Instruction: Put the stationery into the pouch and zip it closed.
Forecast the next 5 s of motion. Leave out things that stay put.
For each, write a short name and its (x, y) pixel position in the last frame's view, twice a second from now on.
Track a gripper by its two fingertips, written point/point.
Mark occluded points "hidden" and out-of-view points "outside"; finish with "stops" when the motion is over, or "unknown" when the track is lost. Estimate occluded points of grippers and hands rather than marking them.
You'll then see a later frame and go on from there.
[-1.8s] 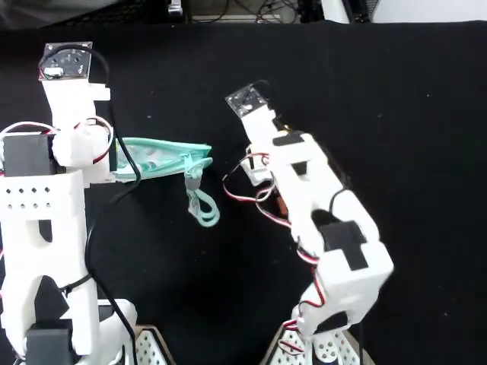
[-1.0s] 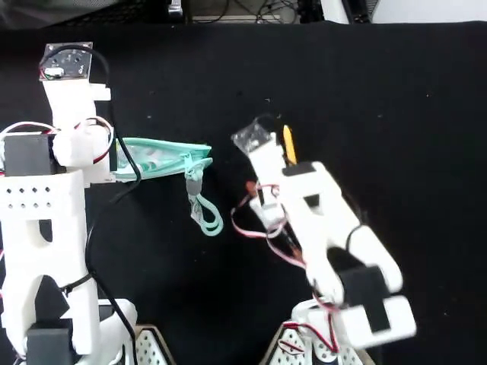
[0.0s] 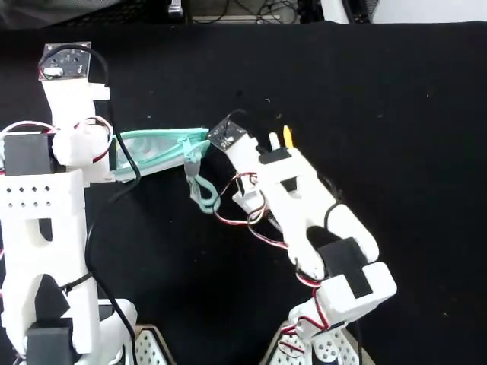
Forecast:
red pen: (264, 214) (240, 190) (217, 165) (170, 150) (168, 142) (168, 123) (171, 94) (167, 89) (165, 102) (162, 115) (154, 140)
right gripper: (240, 192)/(249, 183) (220, 176)/(232, 163) (200, 161)/(216, 142) (155, 154)/(173, 130) (152, 139)/(171, 118) (151, 113)/(172, 94) (153, 77)/(174, 60) (148, 73)/(171, 54) (148, 87)/(169, 71) (148, 100)/(167, 89) (202, 102)/(220, 94)

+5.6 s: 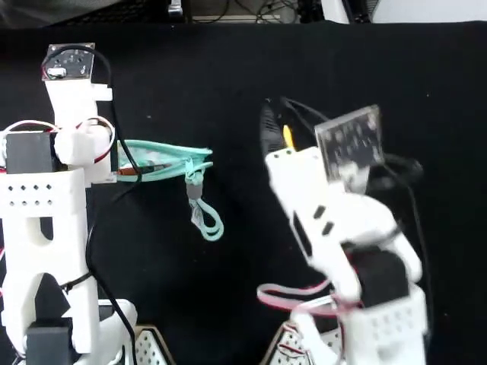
white pen: hidden hidden hidden hidden hidden (275, 223) (272, 221) (268, 219) (258, 205) (238, 172) (199, 151)
right gripper: (266, 105)/(284, 100) (272, 161)/(296, 154) (271, 163)/(291, 157) (266, 175)/(282, 169) (260, 187)/(273, 180) (255, 199)/(265, 192) (251, 198)/(260, 191) (246, 197)/(256, 189) (235, 184)/(246, 173) (214, 152)/(229, 138) (180, 148)/(195, 122)

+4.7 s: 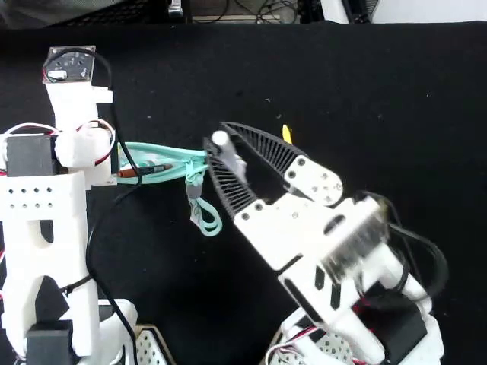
white pen: (231, 158) (174, 162) (165, 153) (156, 143) (155, 154) (157, 164) stops
right gripper: (205, 139)/(222, 123) (151, 151)/(164, 132) (135, 136)/(150, 116) (120, 121)/(136, 101) (125, 141)/(140, 123) (153, 181)/(173, 154) (202, 171)/(230, 146) (264, 128)/(300, 116) (278, 141)/(305, 131) (279, 138)/(294, 133) (279, 145)/(288, 141)

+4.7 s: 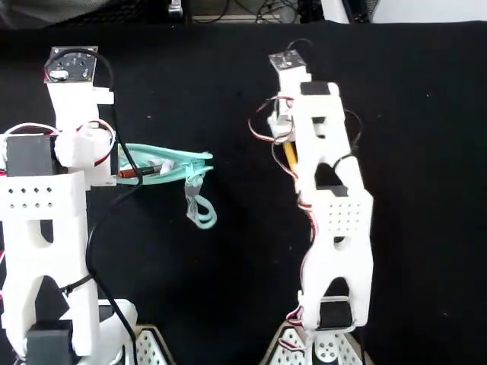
yellow pen: (294, 167) (293, 182) (294, 211) (296, 243) (295, 237) (262, 189) (178, 183) (143, 178) (161, 172) (164, 170) (159, 164)
right gripper: (281, 136)/(290, 133) (277, 151)/(287, 147) (275, 179)/(285, 174) (274, 209)/(283, 204) (265, 200)/(276, 193) (240, 172)/(257, 160) (162, 189)/(187, 169) (130, 184)/(142, 163) (151, 176)/(169, 149) (177, 195)/(201, 159) (172, 199)/(196, 163)

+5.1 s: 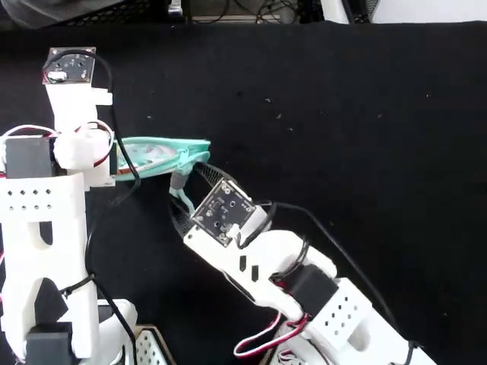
translucent pouch with mint trim: (157, 158) (157, 154) (161, 153) (162, 159) (162, 160) (162, 160) (162, 160) (162, 158) (163, 165) (167, 233) (167, 233)
red pen: (141, 167) (142, 161) (145, 160) (145, 167) (145, 168) (145, 168) (145, 168) (145, 166) (146, 170) (161, 211) (161, 211)
white pen: (154, 158) (153, 152) (156, 151) (156, 163) (157, 165) (157, 165) (157, 164) (157, 162) (157, 169) (173, 212) (173, 212)
yellow pen: (158, 163) (157, 157) (161, 156) (162, 165) (164, 167) (164, 167) (162, 166) (162, 165) (166, 170) (182, 215) (182, 215)
left gripper: (116, 159)/(116, 154) (114, 158)/(114, 153) (119, 159)/(119, 154) (121, 159)/(121, 154) (121, 159)/(121, 154) (121, 159)/(121, 154) (121, 159)/(121, 154) (121, 167)/(123, 147) (115, 178)/(125, 137) (119, 184)/(134, 141) (116, 181)/(129, 148)
right gripper: (170, 199)/(193, 163) (166, 179)/(187, 148) (191, 157)/(202, 151) (221, 177)/(232, 168) (203, 182)/(231, 154) (193, 177)/(221, 149) (204, 169)/(216, 159) (206, 166)/(215, 157) (203, 159)/(209, 153) (209, 180)/(231, 154) (208, 240)/(225, 216)

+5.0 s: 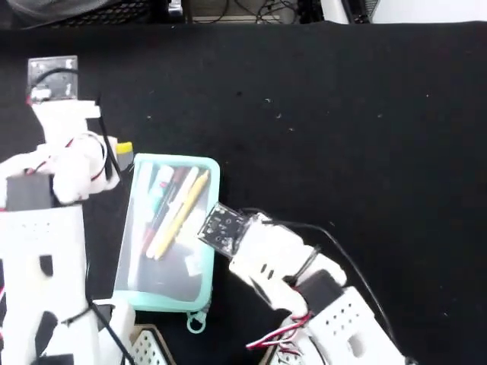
translucent pouch with mint trim: (167, 233) (167, 233) (164, 231) (164, 231) (164, 231) (155, 222) (154, 221) (156, 219) (177, 204) (187, 194) (189, 192)
red pen: (161, 211) (161, 211) (157, 211) (157, 211) (157, 211) (148, 202) (148, 201) (149, 199) (158, 186) (163, 181) (164, 180)
white pen: (173, 212) (173, 212) (170, 211) (170, 211) (169, 211) (162, 202) (160, 202) (161, 200) (168, 183) (173, 176) (174, 174)
yellow pen: (182, 215) (182, 215) (179, 214) (179, 214) (178, 214) (173, 206) (169, 205) (170, 202) (178, 182) (182, 174) (183, 172)
left gripper: (116, 181)/(129, 148) (106, 170)/(115, 141) (97, 169)/(104, 142) (90, 169)/(95, 142) (90, 169)/(95, 142) (90, 169)/(95, 142) (90, 169)/(95, 142) (90, 169)/(95, 142) (100, 170)/(107, 144) (138, 184)/(147, 159) (146, 187)/(154, 162)
right gripper: (208, 240)/(225, 216) (199, 286)/(211, 259) (195, 267)/(208, 244) (206, 262)/(220, 239) (197, 296)/(208, 270) (195, 286)/(202, 270) (208, 279)/(216, 272) (218, 269)/(225, 262) (234, 196)/(243, 191) (257, 166)/(266, 163) (245, 191)/(260, 179)

